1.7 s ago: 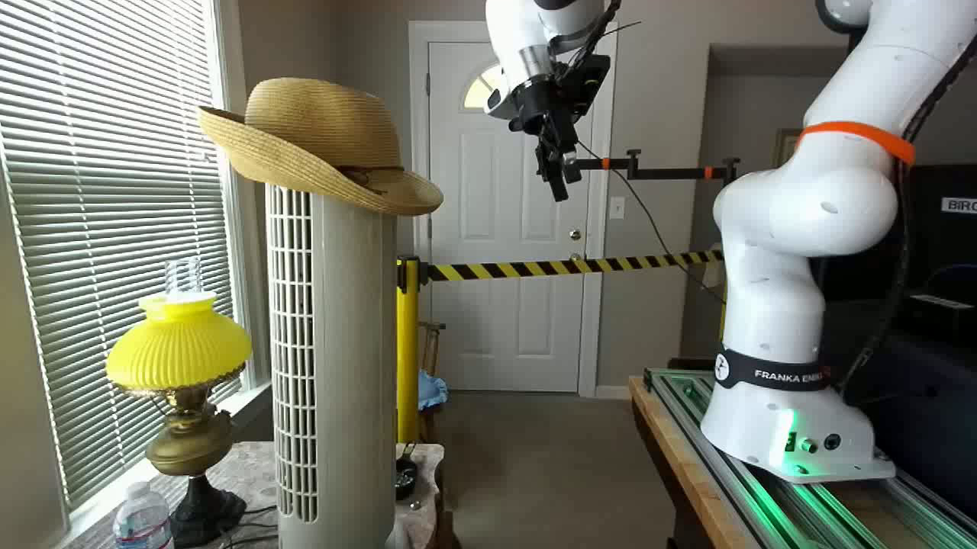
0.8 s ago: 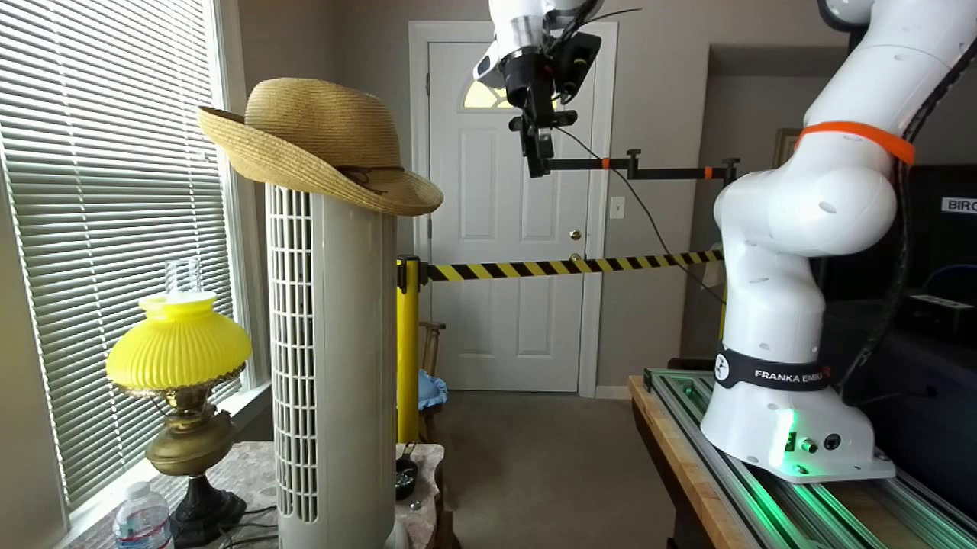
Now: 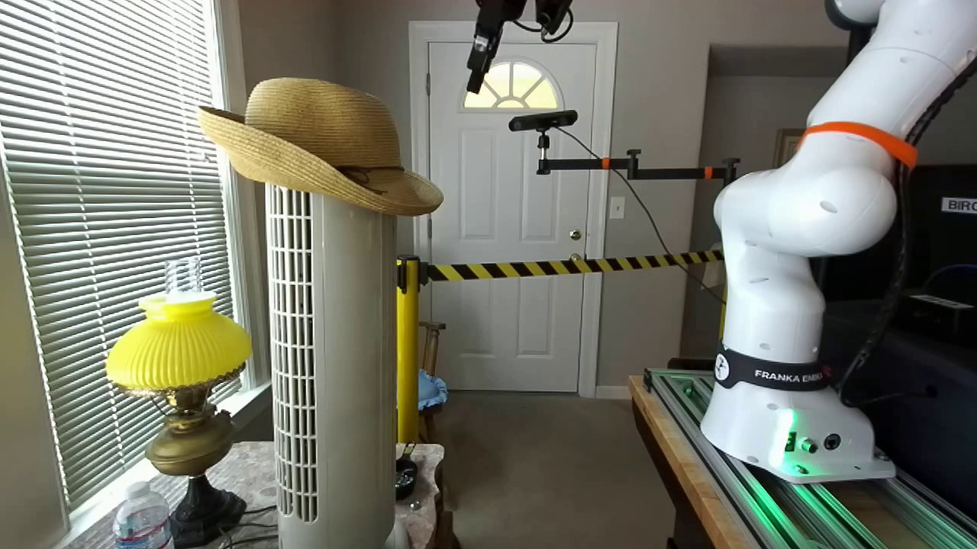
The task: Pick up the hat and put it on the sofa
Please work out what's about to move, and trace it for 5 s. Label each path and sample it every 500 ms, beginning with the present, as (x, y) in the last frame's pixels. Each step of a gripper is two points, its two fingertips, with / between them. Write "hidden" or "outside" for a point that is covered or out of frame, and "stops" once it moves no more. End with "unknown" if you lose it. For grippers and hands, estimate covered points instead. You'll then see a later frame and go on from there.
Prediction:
gripper: (471, 94)/(473, 74) (453, 59)/(448, 33) (434, 70)/(430, 38) (424, 89)/(415, 46) (424, 106)/(412, 54) (411, 130)/(394, 80) (396, 131)/(385, 103) (398, 123)/(380, 86) (384, 109)/(366, 81) (379, 127)/(355, 101) (366, 119)/(361, 114)

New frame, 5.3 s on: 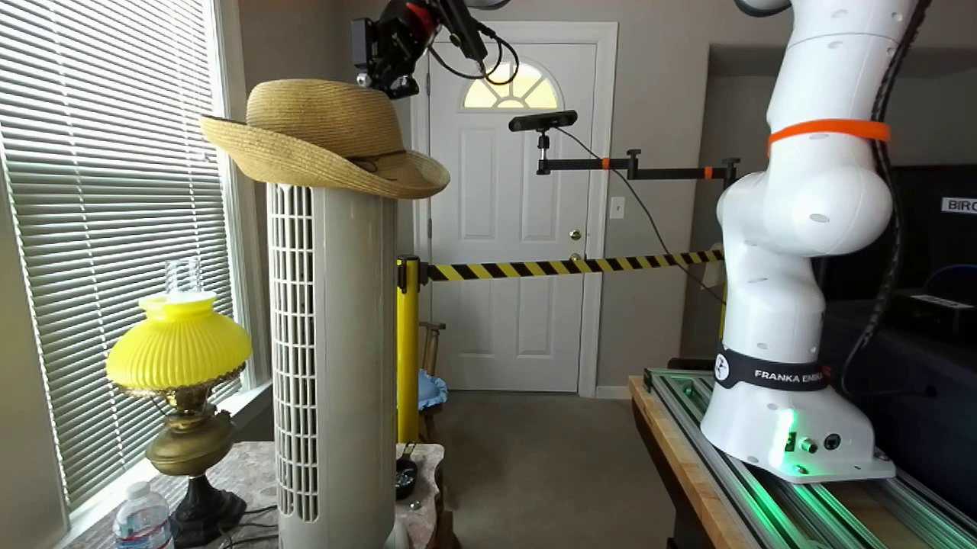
straw hat: (324, 142) (320, 102) (306, 65) (301, 87) (305, 162) (325, 270) (331, 356) (262, 438) (282, 506) (285, 526) (275, 547)
gripper: (363, 112)/(360, 109) (360, 66)/(357, 62) (347, 2)/outside (349, 15)/(348, 9) (355, 85)/(354, 80) (372, 170)/(373, 168) (379, 248)/(381, 248) (318, 328)/(319, 330) (334, 422)/(335, 426) (330, 435)/(331, 440) outside

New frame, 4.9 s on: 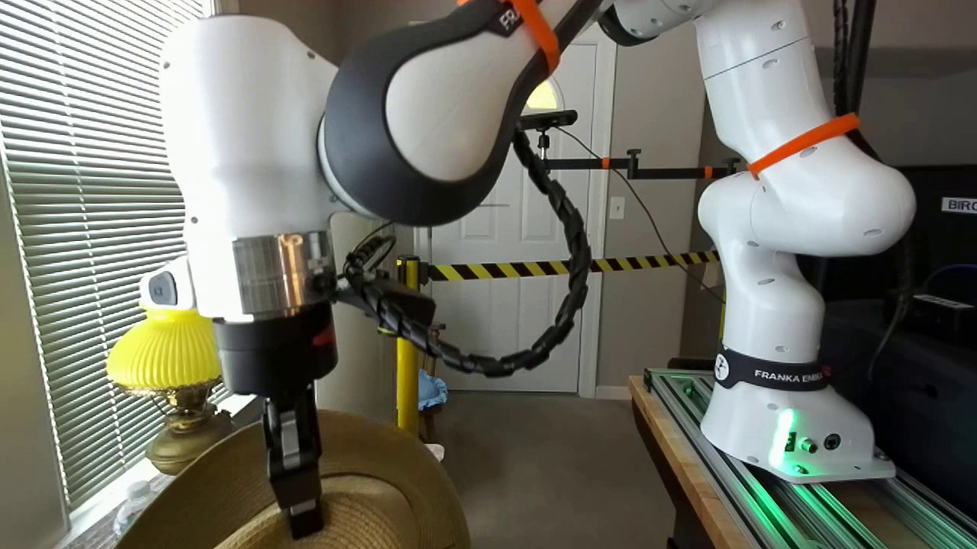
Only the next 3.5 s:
straw hat: (282, 547) (254, 547) hidden hidden hidden hidden hidden hidden
gripper: (308, 522)/(309, 527) outside outside outside (203, 423)/(183, 492) (269, 292)/(246, 327) (397, 239)/(389, 249) (507, 201)/(509, 199)

